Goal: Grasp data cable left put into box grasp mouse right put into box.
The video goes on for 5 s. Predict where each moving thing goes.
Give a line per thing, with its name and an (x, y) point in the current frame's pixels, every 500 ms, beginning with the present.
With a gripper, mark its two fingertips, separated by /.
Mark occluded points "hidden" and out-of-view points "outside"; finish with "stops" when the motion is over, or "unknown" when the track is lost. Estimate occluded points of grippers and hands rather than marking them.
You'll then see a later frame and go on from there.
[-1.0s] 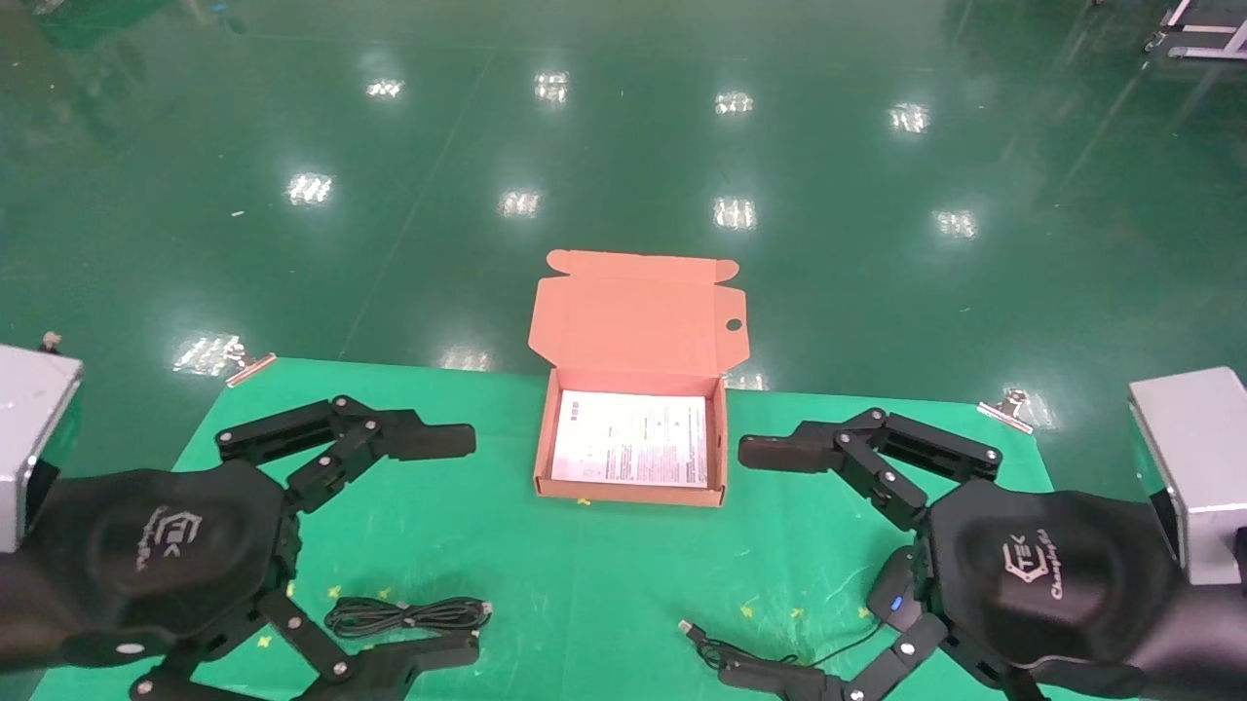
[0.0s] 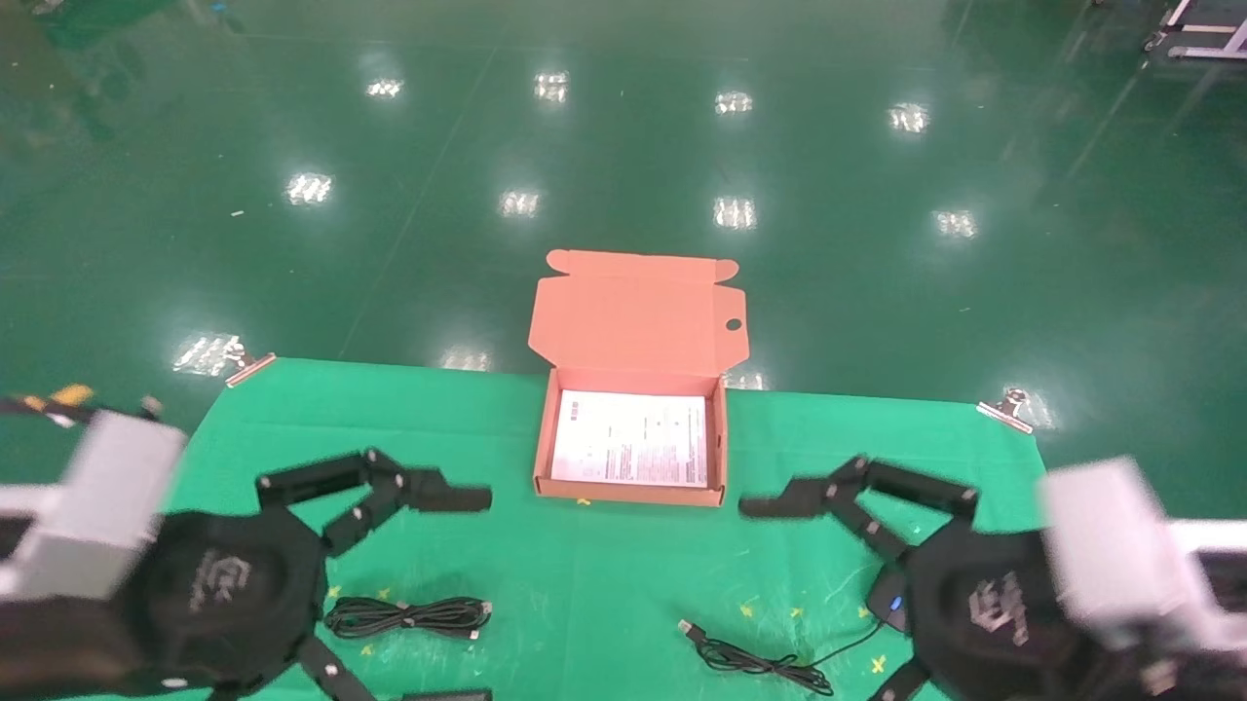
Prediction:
black coiled data cable: (407, 617) (407, 617) (407, 617) (407, 617) (407, 617) (407, 617) (407, 617) (407, 617) (411, 613) (399, 592) (416, 357)
black wired mouse: (898, 588) (898, 588) (898, 588) (898, 588) (898, 588) (898, 588) (898, 588) (898, 588) (898, 588) (898, 582) (804, 394)
robot's left gripper: (477, 683)/(482, 525) outside/(461, 589) (389, 669)/(419, 576) (392, 681)/(409, 595) (400, 672)/(402, 593) (398, 659)/(397, 585) (400, 655)/(399, 589) (403, 643)/(403, 603) (404, 630)/(404, 617) (386, 579)/(386, 571) (382, 374)/(382, 366)
robot's right gripper: (758, 699)/(755, 542) outside/(793, 612) outside/(830, 614) outside/(830, 619) outside/(802, 628) outside/(783, 624) (793, 699)/(782, 629) (788, 685)/(782, 644) (786, 670)/(784, 658) (826, 596)/(826, 590) (855, 361)/(857, 356)

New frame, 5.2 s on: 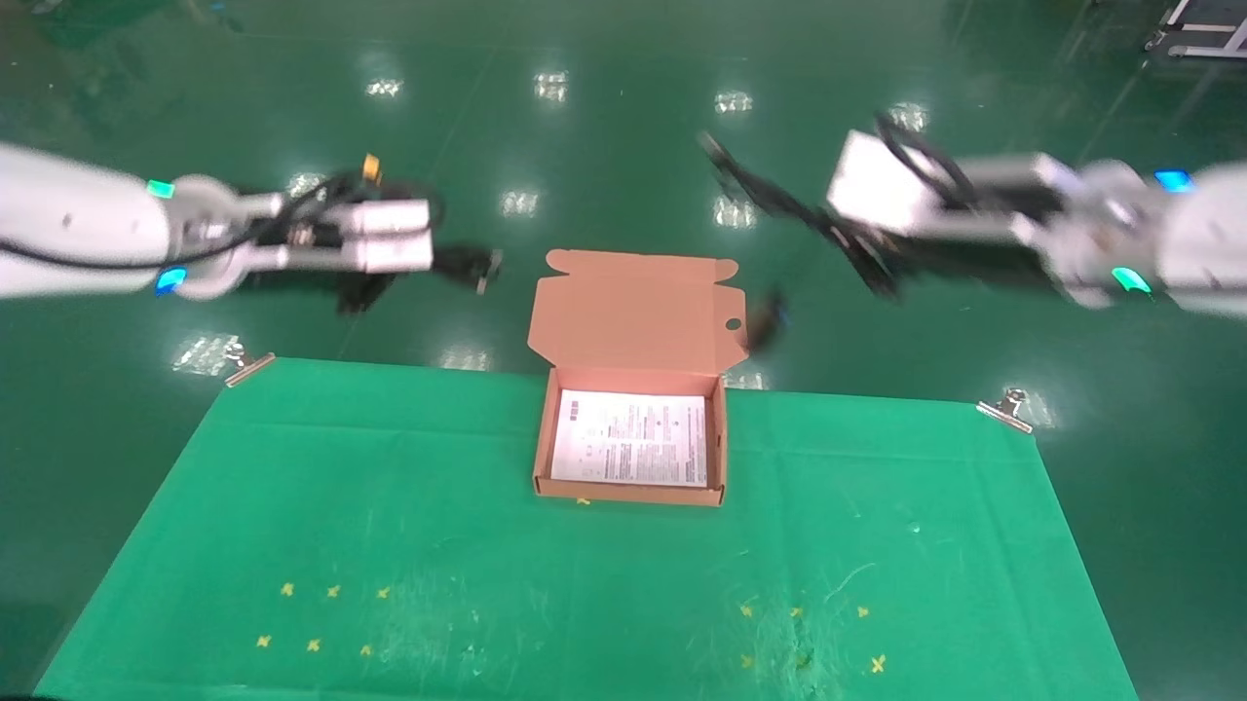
black coiled data cable: (423, 263) (458, 148) (407, 206) (355, 263) (350, 277) (356, 281) (449, 307) (590, 352) (638, 386) (647, 416) (639, 436)
black wired mouse: (766, 319) (635, 259) (617, 316) (600, 372) (598, 405) (601, 431) (607, 451) (610, 458) (611, 458) (609, 461) (604, 465)
robot's left gripper: (398, 290)/(397, 282) (425, 170)/(424, 162) (387, 227)/(386, 219) (319, 277)/(318, 269) (312, 282)/(311, 274) (318, 286)/(317, 278) (434, 319)/(434, 312) (578, 352)/(578, 346) (635, 388)/(636, 382) (634, 389)/(635, 377) (611, 309)/(607, 270)
robot's right gripper: (805, 257)/(806, 252) (670, 119)/(672, 113) (638, 172)/(639, 167) (592, 268)/(594, 263) (593, 344)/(595, 339) (616, 385)/(618, 380) (667, 376)/(673, 359) (795, 347)/(815, 300) (843, 356)/(874, 285) (843, 354)/(876, 279) (846, 303)/(878, 222)

